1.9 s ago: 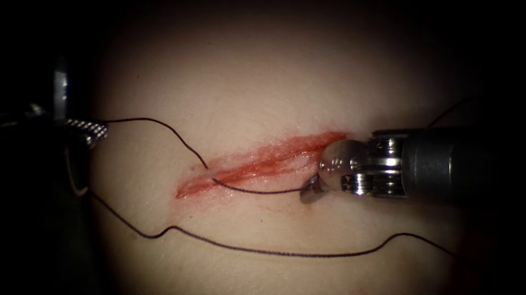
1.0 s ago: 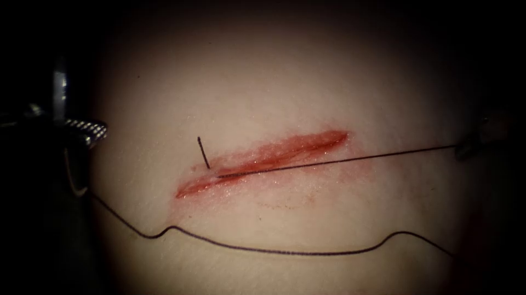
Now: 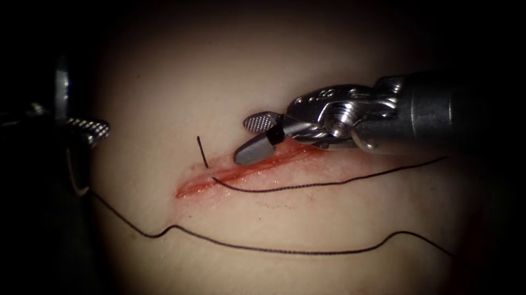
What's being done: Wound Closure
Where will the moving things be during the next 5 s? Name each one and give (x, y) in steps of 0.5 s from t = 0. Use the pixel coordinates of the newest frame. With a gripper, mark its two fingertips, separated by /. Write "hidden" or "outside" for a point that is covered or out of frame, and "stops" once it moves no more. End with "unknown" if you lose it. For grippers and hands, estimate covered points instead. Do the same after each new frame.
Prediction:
curved suture needle: (65, 126) (66, 126) (66, 126) (66, 126) (122, 118) (169, 129) (200, 168) (219, 188) (221, 188) (225, 193) (233, 189)
black suture thread: (275, 189) (277, 187) (275, 189) (284, 200) (298, 198) (305, 197) (302, 198) (296, 199) (292, 200) (293, 200) (303, 198)
left gripper: (106, 125)/(108, 132) (108, 125)/(111, 132) (108, 126)/(111, 133) (107, 126)/(110, 133) (156, 135)/(157, 156) (201, 157)/(200, 183) (241, 197)/(237, 217) (266, 218)/(261, 235) (269, 219)/(265, 236) (270, 219)/(265, 242) (250, 188)/(242, 245)
right gripper: (235, 160)/(243, 123) (200, 166)/(210, 137) (194, 166)/(196, 161) (192, 93)/(194, 87) (224, 100)/(232, 87) (243, 108)/(253, 95) (241, 116)/(245, 117) (226, 130)/(228, 135) (206, 140)/(209, 136) (197, 142)/(201, 132) (211, 138)/(211, 130)

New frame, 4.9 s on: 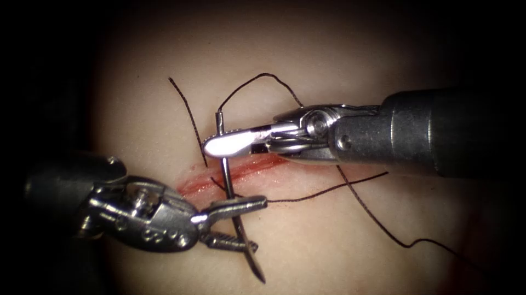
curved suture needle: (231, 197) (241, 159) (245, 149) (237, 124) (228, 124) (220, 123) (212, 121) (205, 120) (203, 116) (201, 112) (201, 110)
black suture thread: (297, 200) (330, 189) (331, 189) (331, 188) (330, 186) (329, 184) (327, 185) (325, 185) (324, 182) (324, 178) (323, 175)
left gripper: (267, 202)/(257, 247) (179, 133)/(181, 233) (183, 185)/(183, 195) (216, 194)/(217, 201) (213, 189)/(213, 195) (210, 185)/(210, 190) (206, 189)/(205, 193) (203, 193)/(201, 196) stops
right gripper: (204, 148)/(204, 143) (240, 95)/(238, 81) (243, 94)/(246, 78) (233, 83)/(236, 63) (225, 83)/(229, 62) (216, 83)/(221, 61) (204, 86)/(206, 66) (192, 89)/(192, 70) (187, 86)/(187, 66) (184, 81)/(184, 60) (184, 78)/(184, 57)

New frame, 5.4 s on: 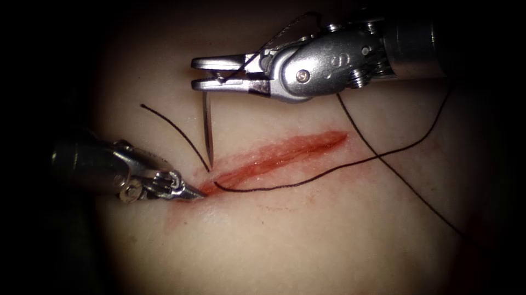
curved suture needle: (207, 119) (208, 139) (207, 148) (203, 141) (198, 134) (211, 130) (205, 124) (209, 122) (210, 124) (214, 124) (215, 125)
black suture thread: (321, 175) (318, 169) (314, 166) (309, 168) (304, 170) (307, 156) (312, 149) (315, 148) stops
right gripper: (192, 84)/(192, 63) (191, 109)/(190, 89) (189, 118)/(188, 98) (186, 103)/(185, 84) (182, 88)/(182, 69) (191, 87)/(192, 71) (186, 72)/(188, 56) (190, 70)/(192, 56) (190, 70)/(192, 57) (192, 73)/(193, 61) (193, 72)/(195, 61)

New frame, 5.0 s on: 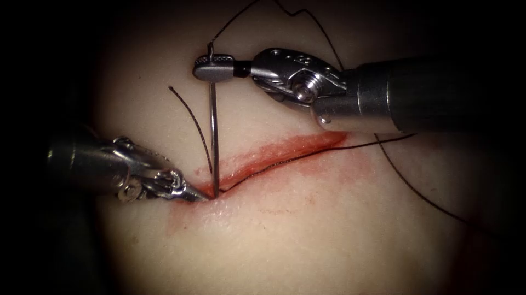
curved suture needle: (215, 125) (214, 128) (213, 130) (215, 134) (215, 137) (214, 141) (212, 143) (208, 140) (207, 127) (212, 115) (209, 111)
black suture thread: (316, 152) (314, 152) (312, 152) (311, 152) (310, 155) (309, 158) (305, 162) (301, 162) (304, 154) (313, 145) (318, 140)
left gripper: (210, 197)/(208, 201) (209, 198)/(208, 201) (209, 199)/(207, 202) (208, 200)/(206, 203) (209, 201)/(207, 205) (211, 203)/(209, 206) (213, 205)/(210, 209) (211, 202)/(208, 207) (209, 187)/(206, 194) (202, 177)/(200, 185) (203, 183)/(200, 189)
right gripper: (193, 72)/(195, 61) (192, 76)/(194, 65) (190, 79)/(192, 68) (192, 84)/(194, 74) (193, 88)/(195, 79) (192, 92)/(195, 85) (189, 97)/(192, 89) (184, 92)/(188, 83) (183, 75)/(186, 65) (188, 62)/(190, 52) (184, 56)/(188, 45)

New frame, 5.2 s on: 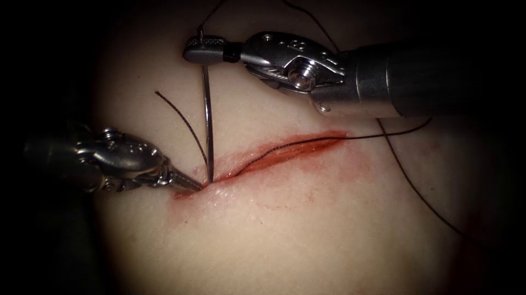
curved suture needle: (208, 109) (206, 102) (203, 119) (202, 133) (202, 133) (207, 140) (208, 141) (209, 142) (210, 147) (212, 155) (212, 162)
black suture thread: (320, 138) (320, 139) (311, 141) (304, 143) (302, 147) (302, 154) (304, 155) (305, 156) (307, 160) (310, 165) (311, 169)
left gripper: (203, 185)/(200, 191) (204, 197)/(201, 202) (203, 198)/(200, 203) (204, 198)/(201, 203) (204, 200)/(201, 204) (207, 204)/(203, 208) (208, 205)/(204, 210) (208, 206)/(205, 210) (208, 207)/(204, 212) (208, 210)/(204, 216) (208, 215)/(204, 222)
right gripper: (183, 54)/(187, 43) (182, 49)/(184, 37) (176, 69)/(179, 56) (173, 81)/(176, 69) (172, 81)/(176, 70) (179, 90)/(183, 80) (183, 94)/(187, 84) (185, 94)/(189, 84) (188, 99)/(192, 91) (191, 107)/(195, 100) (191, 117)/(194, 110)

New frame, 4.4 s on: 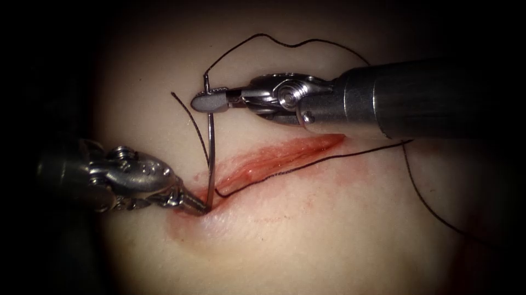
curved suture needle: (212, 152) (212, 160) (212, 166) (210, 170) (210, 173) (209, 181) (199, 215) (204, 209) (210, 204) (214, 198) (211, 193)
black suture thread: (310, 164) (310, 168) (311, 172) (312, 174) (312, 176) (312, 176) (308, 161) (309, 137) (310, 112) (311, 90) (311, 91)
left gripper: (208, 209)/(204, 215) (208, 213)/(204, 221) (208, 217)/(204, 226) (207, 218)/(203, 227) (206, 219)/(202, 230) (206, 217)/(201, 229) (200, 208)/(195, 217) (199, 205)/(191, 219) (197, 201)/(187, 221) (200, 197)/(184, 229) (225, 196)/(185, 271)
right gripper: (192, 104)/(195, 98) (191, 114)/(194, 108) (191, 121)/(194, 115) (190, 127)/(194, 120) (189, 130)/(192, 124) (188, 140)/(191, 134) (174, 179)/(177, 174) (182, 173)/(185, 168) (190, 167)/(193, 162) (197, 161)/(200, 157) (196, 157)/(198, 153)

